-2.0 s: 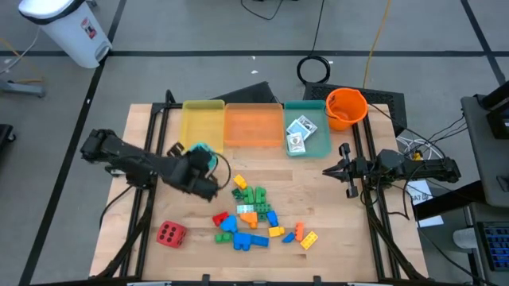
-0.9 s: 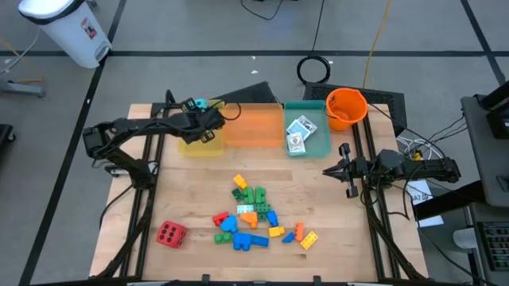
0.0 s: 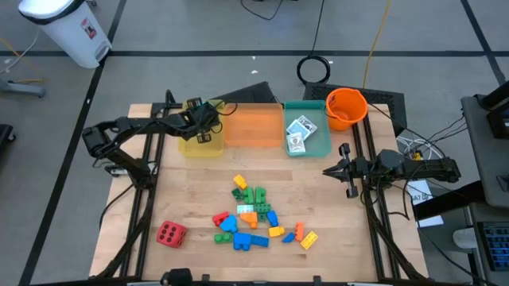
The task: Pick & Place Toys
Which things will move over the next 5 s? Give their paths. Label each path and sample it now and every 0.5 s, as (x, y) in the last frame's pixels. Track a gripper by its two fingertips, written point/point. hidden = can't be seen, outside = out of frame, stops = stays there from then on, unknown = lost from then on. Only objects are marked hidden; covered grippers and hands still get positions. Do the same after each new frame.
red foam die: (171, 234) (171, 234) (171, 234) (171, 234) (171, 234) (172, 234) (179, 222) (179, 213) hidden hidden hidden
robot's left gripper: (204, 112)/(206, 120) (201, 105)/(203, 118) (201, 109)/(207, 119) (217, 154)/(223, 166) (180, 207)/(180, 208) (153, 251)/(153, 251) (174, 235)/(174, 235) (197, 201)/(199, 202) (177, 201)/(194, 211) (175, 207)/(193, 216) (170, 206)/(187, 213)

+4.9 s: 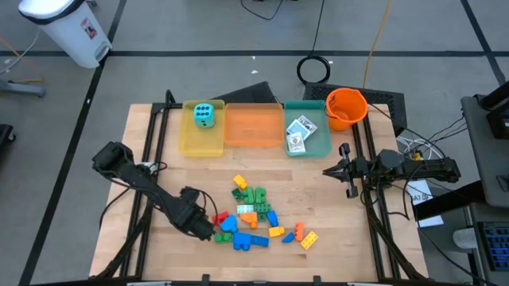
red foam die: hidden (177, 207) (175, 204) (175, 200) (180, 194) (201, 161) (199, 138) (199, 130) (204, 133) hidden (208, 135)
robot's left gripper: (169, 206)/(186, 214) (173, 206)/(190, 213) (179, 205)/(189, 209) (177, 196)/(182, 198) (183, 186)/(186, 188) (194, 165)/(196, 166) (197, 129)/(197, 130) (202, 132)/(203, 132) (207, 132)/(212, 135) (206, 125)/(219, 134) (233, 139)/(240, 153)

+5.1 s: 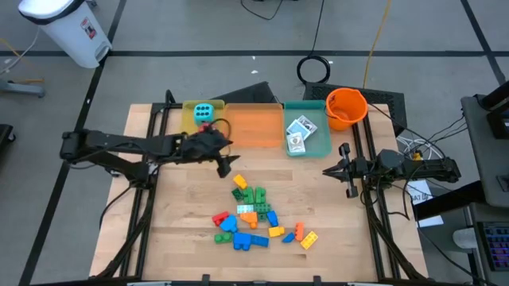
long yellow toy brick: (309, 240) (309, 240) (309, 240) (309, 240) (309, 240) (309, 240) (309, 240) (309, 240) (306, 234) (294, 198) (290, 176)
robot's left gripper: (234, 142)/(240, 155) (211, 155)/(212, 170) (200, 151)/(203, 164) (194, 152)/(196, 165) (194, 152)/(196, 165) (194, 152)/(196, 165) (194, 152)/(196, 165) (194, 152)/(196, 165) (194, 152)/(196, 165) (193, 149)/(195, 162) (190, 139)/(193, 150)
robot's right gripper: (324, 171)/(324, 171) (324, 171)/(324, 171) (328, 167)/(328, 167) (330, 164)/(330, 164) (330, 187)/(326, 180) (318, 231)/(311, 218) (316, 246)/(308, 232) (311, 243)/(306, 235) (312, 242)/(308, 236) (293, 194)/(292, 188) (287, 166)/(287, 160)

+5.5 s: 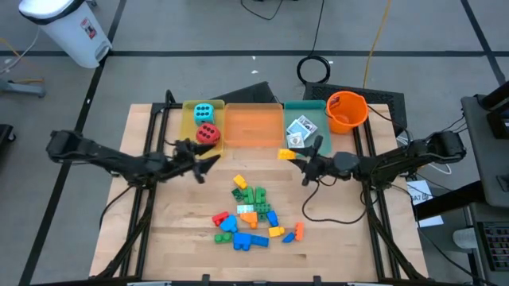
long yellow toy brick: (287, 154) (289, 153) (289, 153) (288, 152) (274, 146) (260, 140) (247, 134) stops
robot's left gripper: (217, 144)/(221, 155) (265, 140)/(271, 153) (285, 145)/(290, 158) (288, 149)/(290, 152) (270, 124)/(272, 127) (252, 125)/(254, 128) (247, 119)/(255, 128) (251, 124)/(260, 135) (256, 133)/(264, 146) stops
robot's right gripper: (288, 155)/(289, 150) (289, 154)/(291, 149) (289, 154)/(291, 150) (288, 155)/(291, 149) (290, 154)/(294, 145) (290, 156)/(294, 147) (289, 161)/(291, 150) (287, 199)/(284, 188) (300, 230)/(294, 221) (300, 231)/(296, 226) (292, 214)/(292, 214)

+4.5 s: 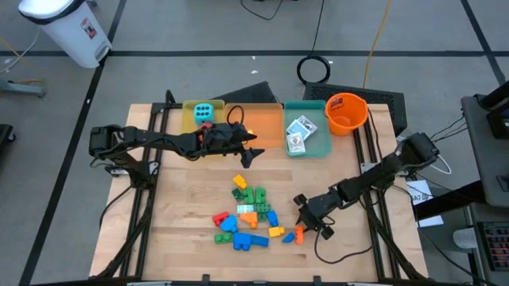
orange toy brick: (299, 234) (295, 227) (294, 223) (291, 214) (289, 205) (289, 205) (286, 201) (280, 174) (274, 176) (266, 157) (259, 137)
robot's left gripper: (257, 137)/(264, 150) (257, 137)/(264, 150) (256, 137)/(264, 150) (256, 138)/(264, 150) (257, 137)/(264, 150) (257, 139)/(264, 151) (259, 141)/(266, 154) (272, 164)/(272, 184) (272, 162)/(273, 180) (271, 164)/(272, 170) (259, 129)/(261, 133)
robot's right gripper: (300, 231)/(296, 226) (292, 214)/(292, 214) (303, 242)/(303, 242) (296, 220)/(296, 220) (294, 209)/(293, 201) (290, 213)/(289, 202) (288, 206)/(288, 204) (282, 177)/(282, 174) (276, 179)/(275, 176) (274, 173)/(275, 169) (284, 166)/(286, 157)

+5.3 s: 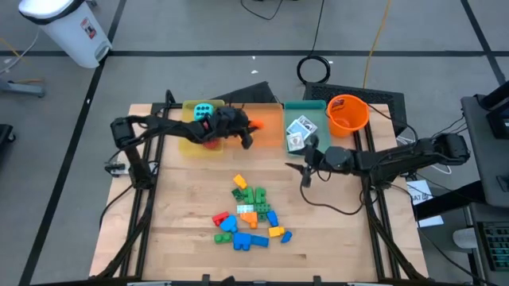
small curved blue toy brick: (286, 237) (286, 237) (286, 237) (286, 237) (286, 238) (285, 224) (284, 188) (280, 167) (275, 157) (267, 145) (259, 132)
robot's left gripper: (255, 124)/(258, 128) (249, 115)/(258, 126) (250, 129)/(257, 143) (254, 147)/(261, 162) (254, 151)/(261, 165) (255, 152)/(262, 166) (273, 162)/(275, 180) (276, 155)/(278, 174) (276, 156)/(277, 161) (257, 121)/(259, 126) (257, 124)/(259, 127)
robot's right gripper: (286, 161)/(288, 153) (286, 161)/(288, 152) (289, 203)/(286, 192) (290, 241)/(284, 229) (290, 242)/(285, 234) (287, 239)/(286, 237) (287, 185)/(288, 182) (280, 172)/(280, 169) (280, 159)/(280, 156) (281, 159)/(281, 150) (281, 159)/(281, 150)

